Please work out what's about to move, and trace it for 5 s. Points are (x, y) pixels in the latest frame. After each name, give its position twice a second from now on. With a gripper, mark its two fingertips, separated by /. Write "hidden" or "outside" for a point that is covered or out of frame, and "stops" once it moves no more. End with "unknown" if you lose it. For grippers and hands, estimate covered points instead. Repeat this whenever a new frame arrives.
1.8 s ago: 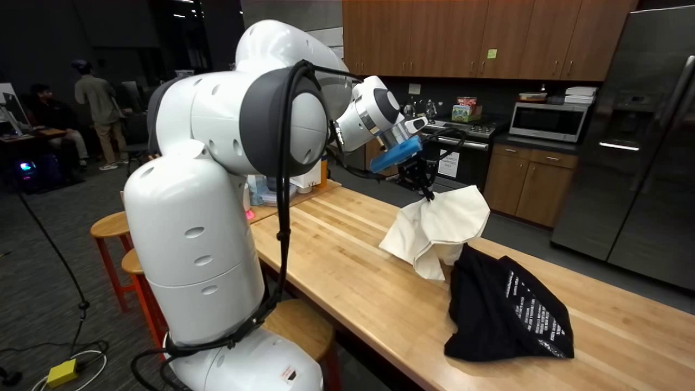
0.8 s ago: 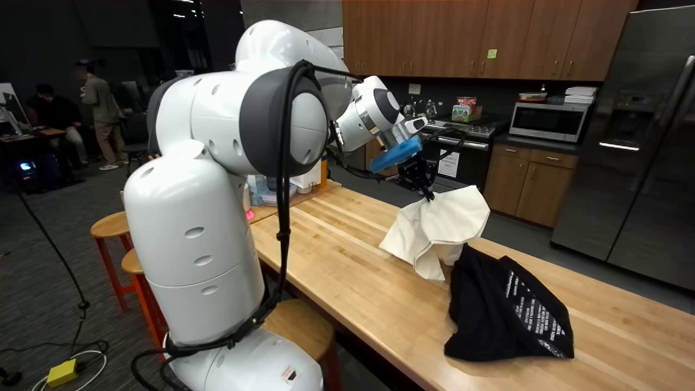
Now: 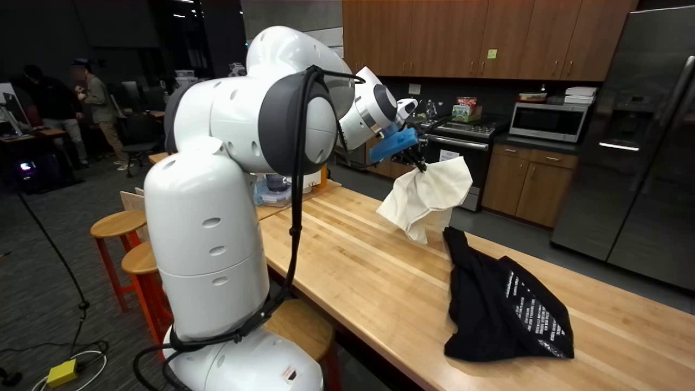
cream cloth: (426, 198) (431, 208) (437, 220) (437, 231) (433, 212) (426, 199) stops
gripper: (425, 169)/(425, 169) (426, 168)/(426, 168) (441, 194)/(441, 194) (441, 206)/(441, 206) (432, 181)/(432, 181) (425, 163)/(425, 163) stops

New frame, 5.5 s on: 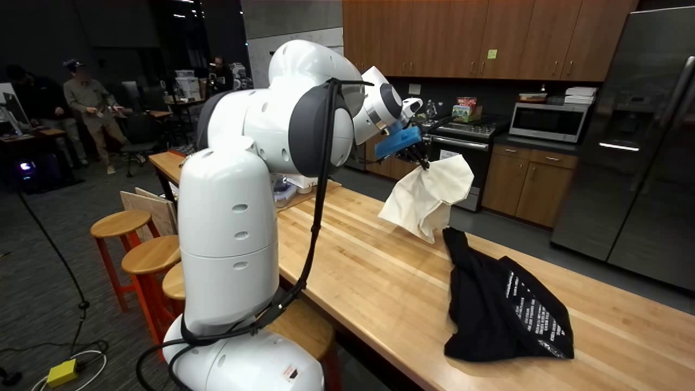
gripper: (428, 167)/(428, 167) (428, 167)/(428, 167) (428, 167)/(428, 167) (428, 167)/(428, 167) (428, 167)/(428, 167) (428, 167)/(428, 167) (428, 167)/(428, 167) (428, 167)/(428, 167) (426, 173)/(426, 173) (422, 176)/(422, 176) (408, 170)/(408, 170)

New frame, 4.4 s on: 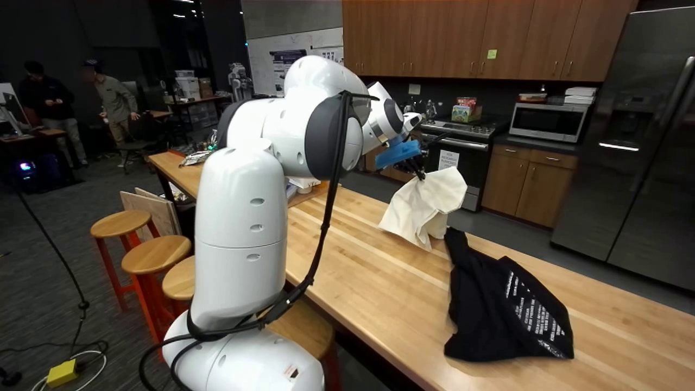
cream cloth: (424, 206) (416, 205) (409, 203) (404, 208) (394, 212) (382, 218) (369, 224) (376, 228) (385, 229) (394, 228) (404, 227)
gripper: (423, 178)/(423, 178) (410, 170)/(410, 170) (405, 182)/(405, 182) (397, 194)/(397, 194) (383, 206)/(383, 206) (362, 225)/(362, 225) (345, 240)/(345, 240) (348, 244)/(348, 244) (377, 238)/(377, 238) (390, 225)/(390, 225) (390, 225)/(390, 225)

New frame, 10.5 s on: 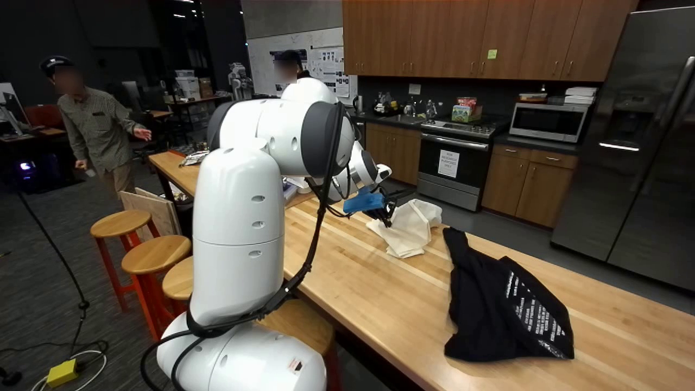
cream cloth: (406, 227) (406, 227) (406, 227) (408, 227) (409, 225) (404, 221) (390, 220) (399, 225) (411, 230) (418, 232) (418, 233)
gripper: (390, 225)/(390, 225) (390, 225)/(390, 225) (390, 225)/(390, 225) (390, 226)/(390, 226) (405, 228)/(405, 228) (388, 211)/(388, 211) (372, 210)/(372, 210) (393, 213)/(393, 213) (414, 217)/(414, 217) stops

